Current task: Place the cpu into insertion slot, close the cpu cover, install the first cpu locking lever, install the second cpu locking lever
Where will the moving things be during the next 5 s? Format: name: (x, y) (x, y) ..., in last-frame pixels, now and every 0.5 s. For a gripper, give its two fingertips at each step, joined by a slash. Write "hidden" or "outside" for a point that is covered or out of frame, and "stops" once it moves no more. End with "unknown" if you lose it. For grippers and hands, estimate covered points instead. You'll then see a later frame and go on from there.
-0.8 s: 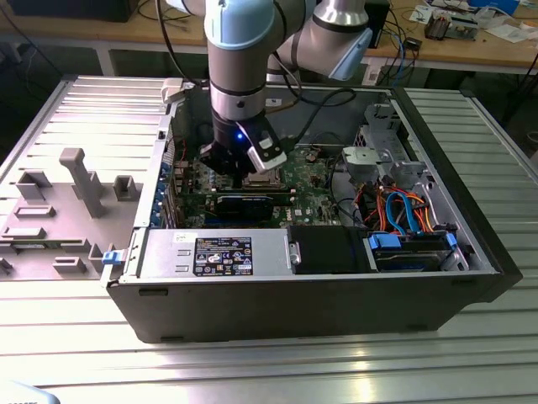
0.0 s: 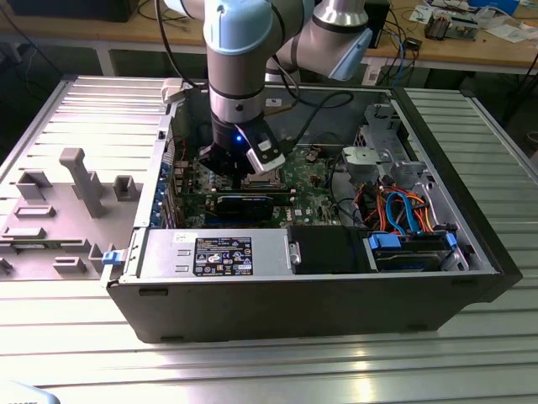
gripper: (237, 187)/(237, 187) (237, 187)/(237, 187) (237, 186)/(237, 186) (237, 186)/(237, 186) (237, 186)/(237, 186) (238, 184)/(237, 184) (241, 181)/(241, 181) (248, 178)/(247, 178) (255, 175)/(255, 175) (263, 171)/(263, 171) (264, 164)/(263, 164)

